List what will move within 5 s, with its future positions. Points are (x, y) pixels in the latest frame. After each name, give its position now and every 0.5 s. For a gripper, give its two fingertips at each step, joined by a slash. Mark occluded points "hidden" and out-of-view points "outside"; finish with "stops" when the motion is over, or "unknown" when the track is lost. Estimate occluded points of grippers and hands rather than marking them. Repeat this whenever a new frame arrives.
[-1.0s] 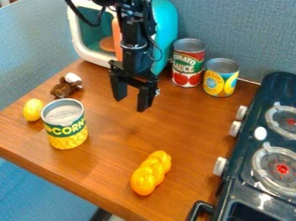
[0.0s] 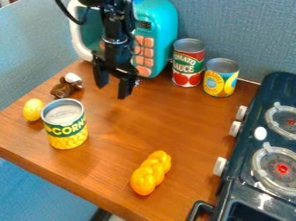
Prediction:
brown and white plush toy: (67, 86) (67, 86) (67, 86) (67, 86) (67, 86) (67, 86) (67, 86) (70, 82) (73, 60) (120, 87) (167, 113)
black robot gripper: (101, 88)/(122, 98) (83, 75)/(105, 85) (69, 74)/(92, 83) (55, 71)/(78, 80) (48, 73)/(71, 82) (50, 82)/(72, 91) (51, 91)/(74, 99) (61, 91)/(73, 96) (61, 71)/(69, 75) (107, 96)/(116, 101) (154, 121)/(163, 126)

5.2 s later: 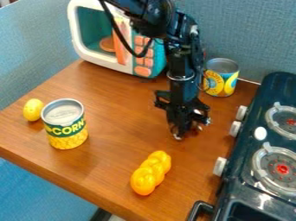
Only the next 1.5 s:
black robot gripper: (173, 131)/(181, 137) (175, 132)/(188, 138) (168, 123)/(197, 132) (134, 107)/(163, 116)

